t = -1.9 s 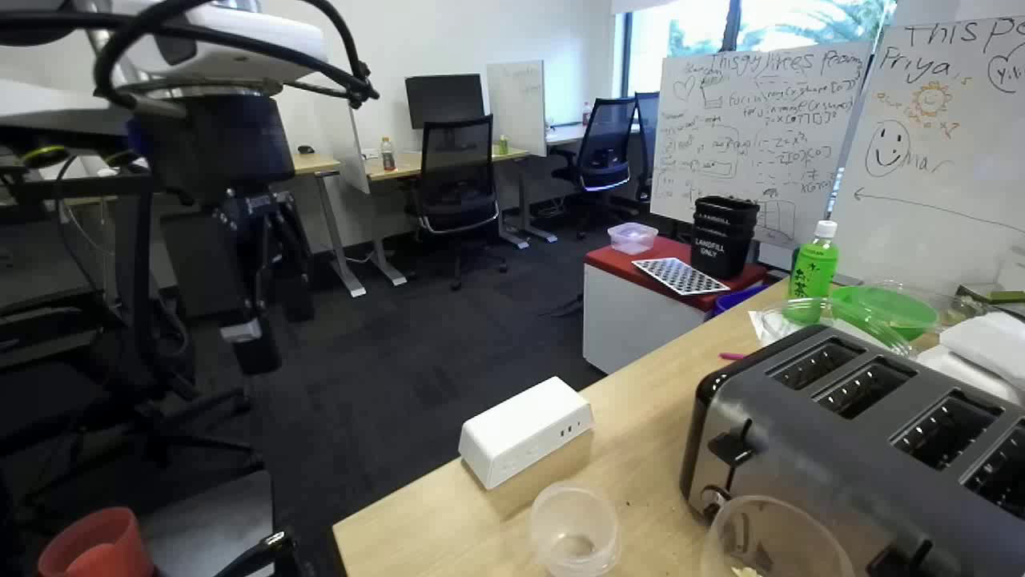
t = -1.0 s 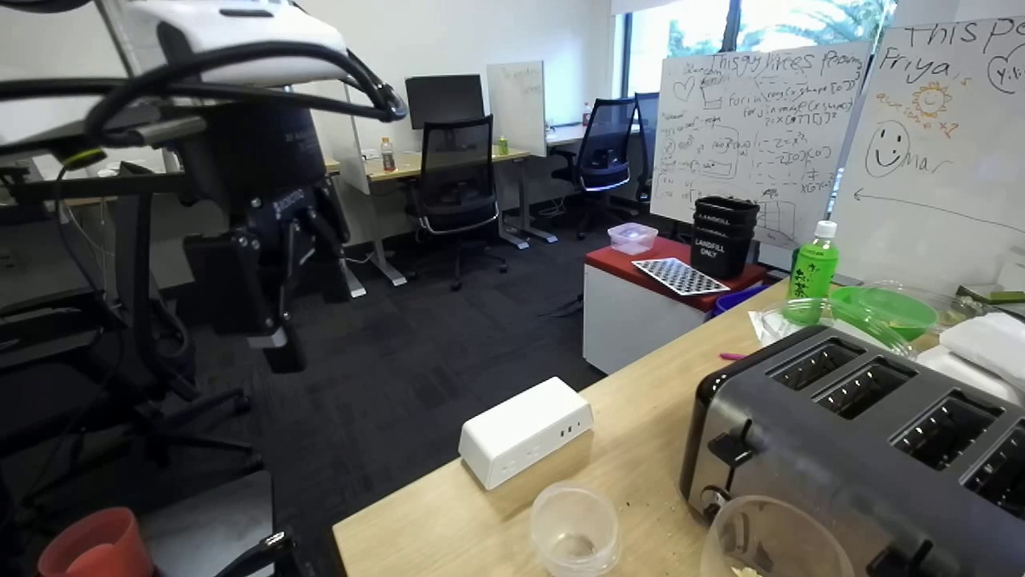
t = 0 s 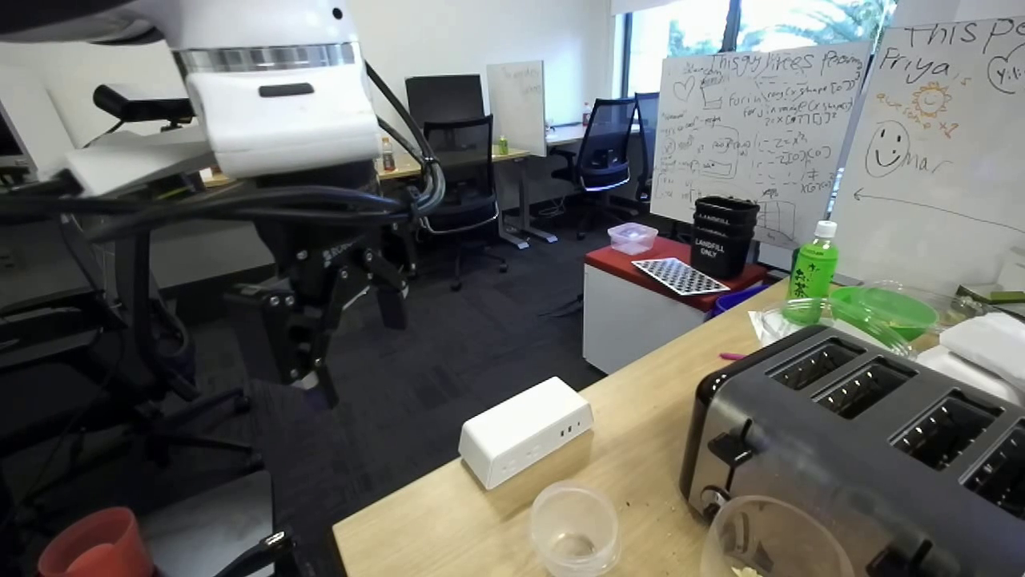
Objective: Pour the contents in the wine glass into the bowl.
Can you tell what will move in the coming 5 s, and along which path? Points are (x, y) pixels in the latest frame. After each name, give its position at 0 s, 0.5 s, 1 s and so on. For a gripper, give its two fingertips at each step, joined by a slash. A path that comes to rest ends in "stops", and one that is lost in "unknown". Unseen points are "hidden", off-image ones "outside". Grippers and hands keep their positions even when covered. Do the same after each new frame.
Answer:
gripper: (328, 400)/(393, 329) (335, 386)/(410, 318) (367, 396)/(455, 340) (371, 395)/(460, 343) (378, 392)/(472, 344) (396, 389)/(496, 354) (398, 390)/(498, 358) (398, 390)/(498, 359) (416, 403)/(522, 390) (446, 445)/(560, 458) (459, 480)/(575, 514)

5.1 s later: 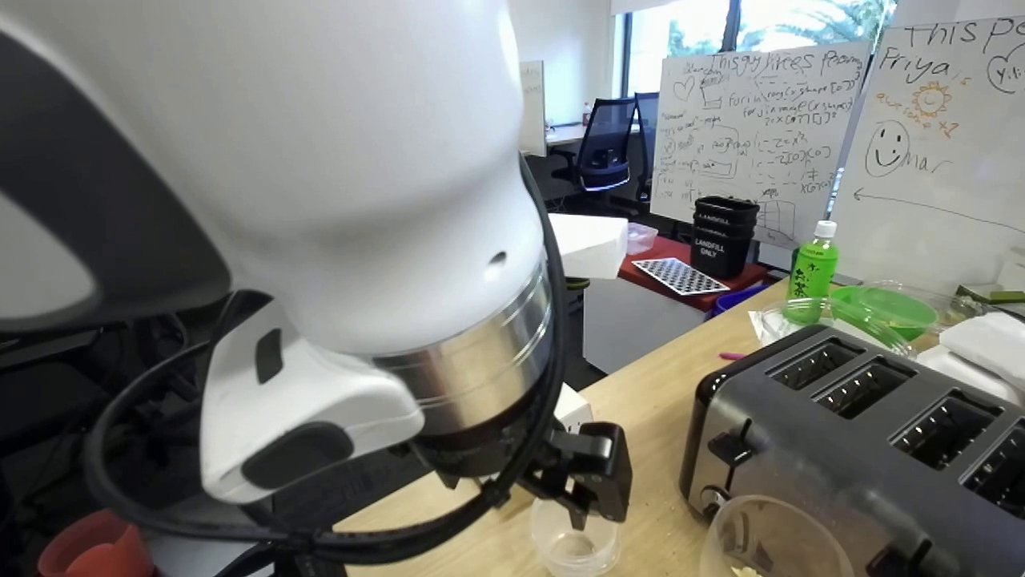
gripper: (459, 480)/(575, 515) (459, 480)/(575, 514) (469, 481)/(583, 532) (482, 524)/outside (486, 528)/outside (487, 528)/outside (516, 542)/outside (522, 560)/outside (520, 558)/outside (521, 559)/outside (554, 571)/outside

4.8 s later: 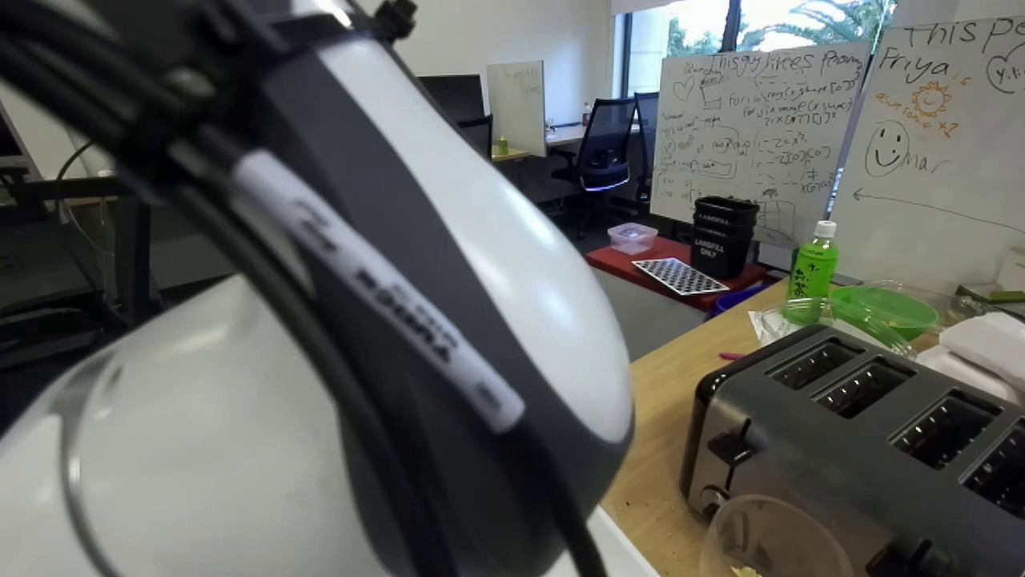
gripper: (534, 570)/outside (578, 575)/outside outside outside outside outside outside outside outside outside outside

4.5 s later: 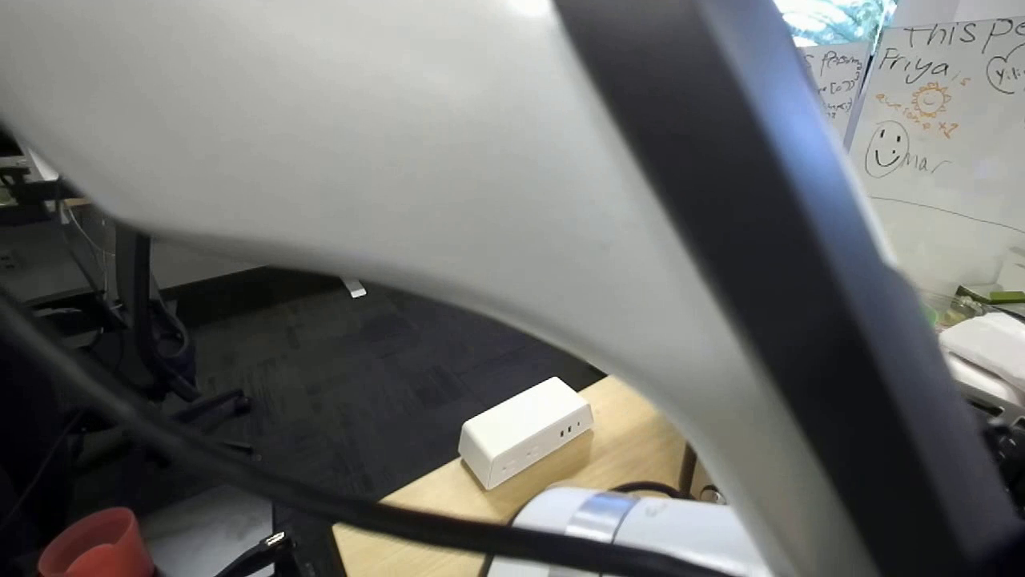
clear wine glass: hidden hidden hidden hidden hidden hidden (602, 530) (576, 518) (545, 515) (540, 532) (541, 544)

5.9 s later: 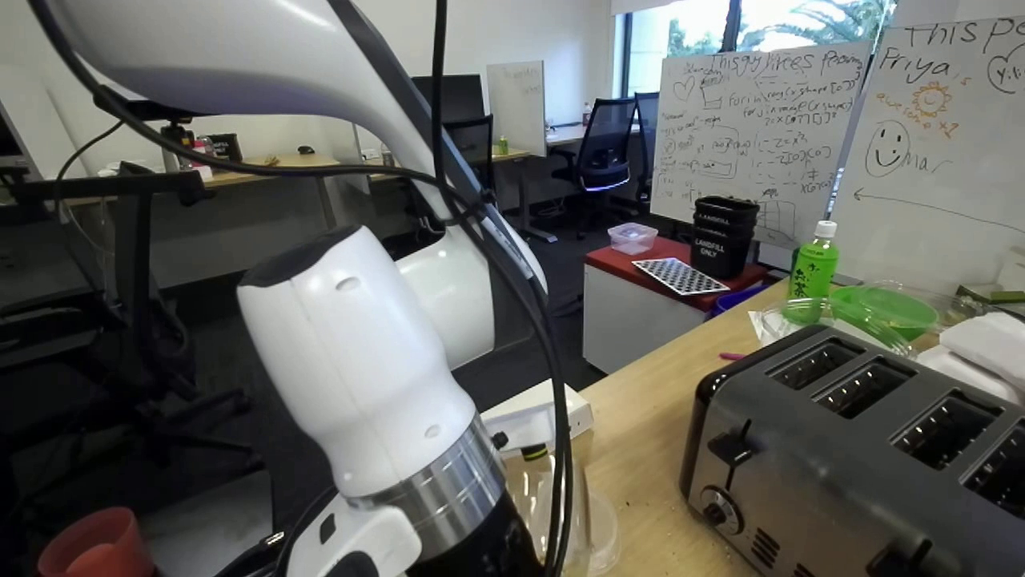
clear wine glass: (540, 524) (540, 524) (540, 526) (539, 540) (545, 536) (552, 533) (557, 534) (565, 540) (581, 533) (590, 530) (595, 530)

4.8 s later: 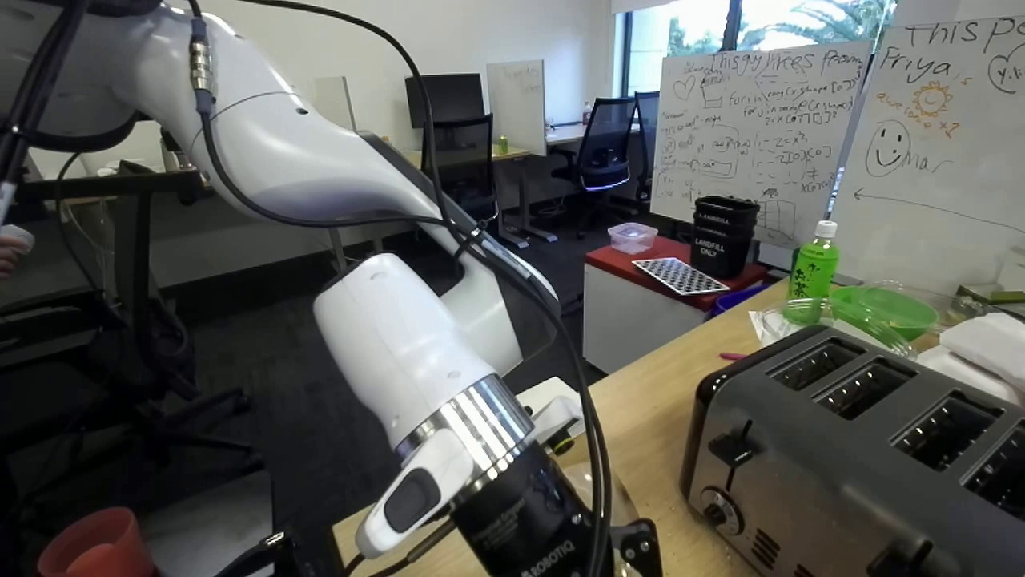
clear wine glass: (593, 530) (598, 530) (603, 530) (611, 523) (615, 521) (611, 520) (615, 513) (619, 498) (620, 495) (620, 480) (618, 461)

